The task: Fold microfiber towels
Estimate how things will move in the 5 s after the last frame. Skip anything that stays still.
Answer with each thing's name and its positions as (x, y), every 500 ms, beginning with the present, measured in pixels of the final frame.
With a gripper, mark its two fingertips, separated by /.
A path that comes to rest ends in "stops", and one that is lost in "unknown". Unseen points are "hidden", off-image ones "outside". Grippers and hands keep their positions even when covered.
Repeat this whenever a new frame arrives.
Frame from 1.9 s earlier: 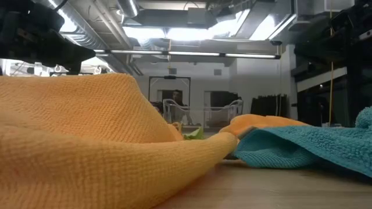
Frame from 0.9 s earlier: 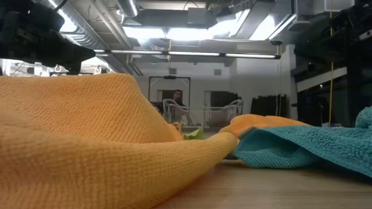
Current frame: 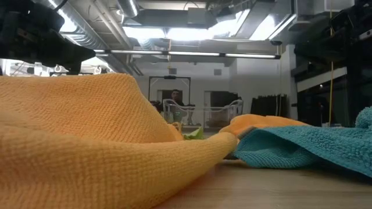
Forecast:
robot's left gripper: (94, 54)/(94, 54) (94, 54)/(94, 54) (95, 46)/(95, 46) (96, 39)/(96, 39) (95, 30)/(95, 30) (98, 22)/(98, 22) (101, 26)/(98, 21) (107, 42)/(105, 34) (125, 42)/(125, 35) (126, 46)/(126, 40) (126, 47)/(126, 40)
robot's right gripper: (297, 49)/(294, 51) (295, 40)/(293, 42) (287, 51)/(286, 53) (284, 55)/(284, 56) (284, 56)/(284, 58) (292, 34)/(287, 41) (300, 2)/(293, 14) (278, 15)/(276, 28) (226, 66)/(227, 74) (201, 119)/(197, 116) (200, 132)/(192, 127)

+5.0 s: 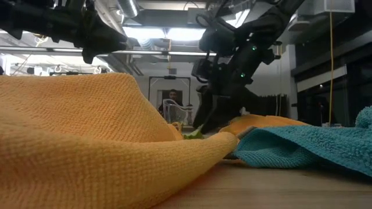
green microfiber towel: (185, 137) (185, 137) (185, 137) (185, 137) (184, 136) (178, 125) (169, 108) (166, 95) (182, 74) (191, 54) (180, 53)
robot's left gripper: (126, 47)/(126, 40) (126, 47)/(126, 40) (126, 46)/(126, 40) (126, 47)/(126, 40) (126, 47)/(126, 40) (129, 41)/(130, 34) (164, 32)/(166, 27) (157, 50)/(163, 51) (151, 67)/(156, 68) (180, 26)/(185, 24) (170, 33)/(177, 33)
robot's right gripper: (200, 132)/(192, 127) (203, 134)/(193, 128) (199, 136)/(191, 131) (197, 137)/(189, 131) (193, 133)/(191, 131) (175, 97)/(175, 97) (170, 40)/(170, 40) (176, 40)/(176, 40) outside outside outside

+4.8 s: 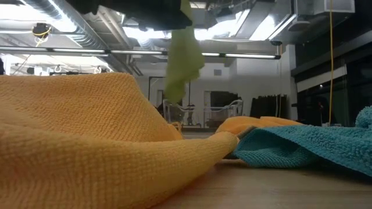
green microfiber towel: (184, 51) (174, 57) (194, 54) (172, 52) (170, 63) (165, 73) (162, 77) (160, 72) (159, 68) (159, 66) (168, 71)
robot's left gripper: (183, 27)/(189, 26) (162, 25)/(168, 27) (170, 15)/(175, 14) (171, 25)/(177, 25) (173, 30)/(178, 30) (177, 38)/(180, 37) (153, 58)/(157, 59) (152, 51)/(157, 47) (167, 50)/(173, 46) (168, 51)/(174, 50) (154, 48)/(161, 49)

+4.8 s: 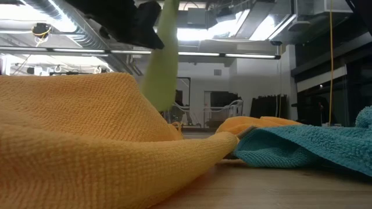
green microfiber towel: (160, 69) (174, 71) (173, 75) (178, 88) (208, 108) (224, 124) (224, 124) (224, 124) (224, 126) (227, 129) (228, 130)
robot's left gripper: (154, 46)/(161, 46) (162, 61)/(168, 61) (163, 75)/(167, 73) (132, 96)/(137, 96) (131, 97)/(135, 97) (130, 98)/(134, 97) (139, 94)/(144, 93) (145, 94)/(150, 92) (145, 94)/(150, 92) (145, 94)/(150, 92) (174, 109)/(176, 110)
robot's right gripper: outside outside outside (196, 24)/(196, 24) (244, 57)/(242, 58) (276, 35)/(272, 40) (252, 77)/(248, 82) (232, 93)/(230, 98) (249, 126)/(239, 128) (255, 120)/(238, 122) (228, 105)/(220, 107)

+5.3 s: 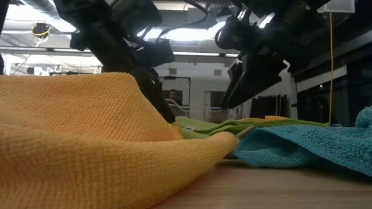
green microfiber towel: (228, 130) (226, 130) (224, 130) (223, 130) (220, 128) (204, 122) (192, 120) (188, 114) (185, 106) (179, 108) (170, 119)
robot's left gripper: (173, 119)/(173, 121) (167, 123)/(166, 127) (168, 125)/(166, 129) (167, 129)/(165, 130) (172, 111)/(172, 111) (171, 87)/(171, 87) (174, 81)/(174, 81) (182, 63)/(182, 63) (179, 43)/(179, 43) (171, 10)/(171, 10) (116, 68)/(116, 68)
robot's right gripper: (229, 107)/(222, 108) (222, 108)/(219, 109) (220, 108)/(217, 108) (220, 108)/(217, 109) (223, 109)/(219, 110) (206, 94)/(208, 100) (190, 93)/(199, 96) (185, 91)/(194, 92) (201, 107)/(210, 107) (195, 107)/(201, 108) (193, 102)/(194, 104)

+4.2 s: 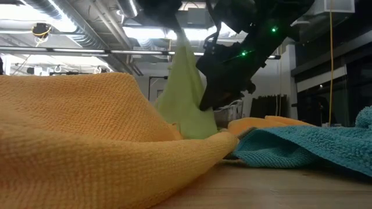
green microfiber towel: (184, 102) (175, 112) (166, 123) (162, 128) (162, 127) (162, 124) (163, 120) (166, 103) (174, 65) (162, 74) (151, 82)
robot's left gripper: (179, 27)/(179, 27) (158, 25)/(158, 25) (102, 92)/(102, 92) (101, 103)/(101, 103) (104, 103)/(105, 103) (105, 103)/(105, 103) (103, 99)/(103, 99) (101, 49)/(101, 49) (109, 16)/(109, 16) (103, 14)/(103, 14) (90, 39)/(90, 39)
robot's right gripper: (201, 110)/(210, 111) (194, 105)/(199, 107) (189, 96)/(189, 99) (175, 128)/(176, 125) (173, 146)/(174, 141) (178, 149)/(180, 147) (184, 142)/(184, 142) (194, 36)/(194, 36) outside (202, 15)/(202, 15) (196, 34)/(196, 34)

